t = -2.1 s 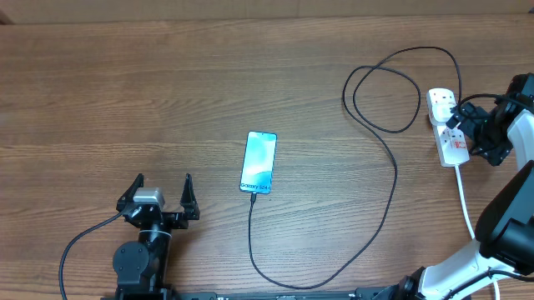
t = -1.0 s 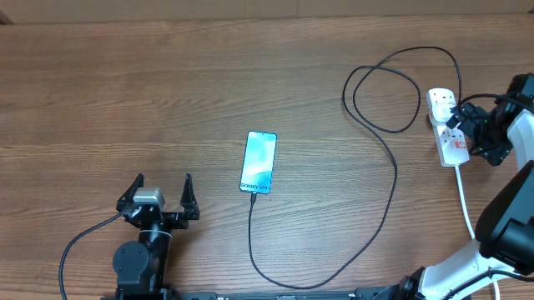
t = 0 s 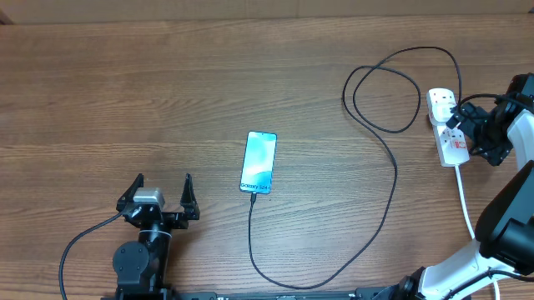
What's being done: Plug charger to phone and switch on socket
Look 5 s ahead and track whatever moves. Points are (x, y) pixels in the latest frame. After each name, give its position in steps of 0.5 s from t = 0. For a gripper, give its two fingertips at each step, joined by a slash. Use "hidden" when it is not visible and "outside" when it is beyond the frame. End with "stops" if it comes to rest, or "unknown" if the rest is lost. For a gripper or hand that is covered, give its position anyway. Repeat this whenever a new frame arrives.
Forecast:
robot's right gripper: (450, 125)/(480, 151) (450, 125)/(480, 151) (450, 125)/(480, 151) (450, 125)/(480, 151) (437, 102)/(471, 125) (388, 91)/(426, 105) (384, 81)/(426, 92) (390, 77)/(433, 89) (390, 77)/(433, 89) (388, 83)/(431, 94) (381, 104)/(422, 116)

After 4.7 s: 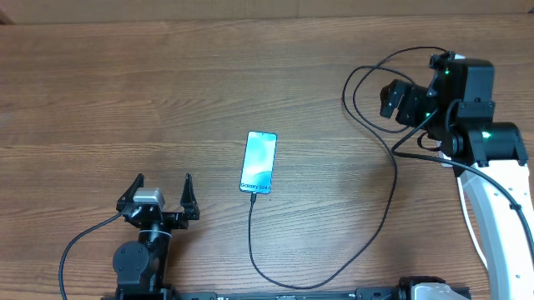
robot's right gripper: (384, 94)/(426, 106) (377, 118)/(417, 130) (373, 137)/(412, 148) (374, 144)/(413, 154) (378, 140)/(418, 151) (381, 137)/(423, 147) (364, 142)/(403, 147) (363, 145)/(402, 150) (361, 154)/(400, 159) (359, 152)/(396, 155) (358, 157)/(395, 157)

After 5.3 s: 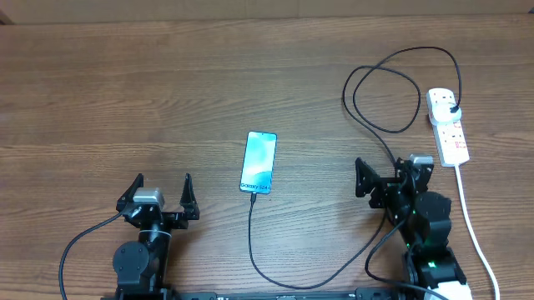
robot's right gripper: (359, 161)/(396, 161) (361, 169)/(398, 168) (363, 175)/(400, 172) (366, 173)/(405, 166) (367, 174)/(409, 165) stops

